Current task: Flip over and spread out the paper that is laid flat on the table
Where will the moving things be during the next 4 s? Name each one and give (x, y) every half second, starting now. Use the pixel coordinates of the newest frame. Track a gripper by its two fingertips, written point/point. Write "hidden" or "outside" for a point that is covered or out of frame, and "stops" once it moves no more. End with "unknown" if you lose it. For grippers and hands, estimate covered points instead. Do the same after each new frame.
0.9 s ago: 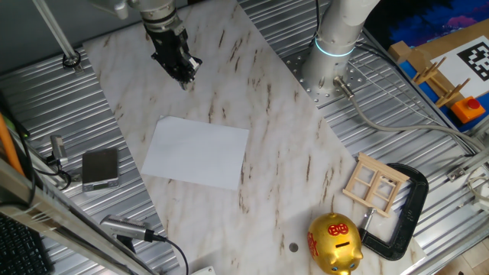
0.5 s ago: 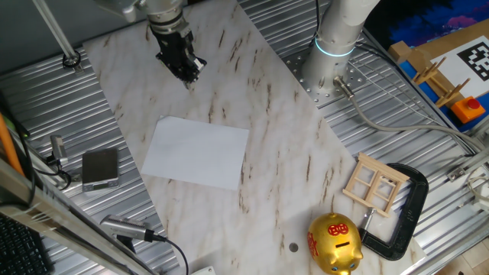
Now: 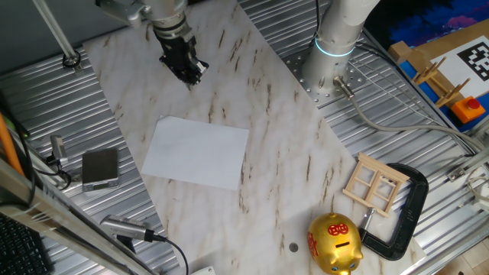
gripper: (192, 87)/(192, 87) (191, 88)/(191, 88) (191, 88)/(191, 88) (189, 93)/(189, 93) (179, 93)/(179, 93) (179, 93)/(179, 93) (178, 93)/(178, 93) (171, 95)/(171, 95) (160, 88)/(160, 88)

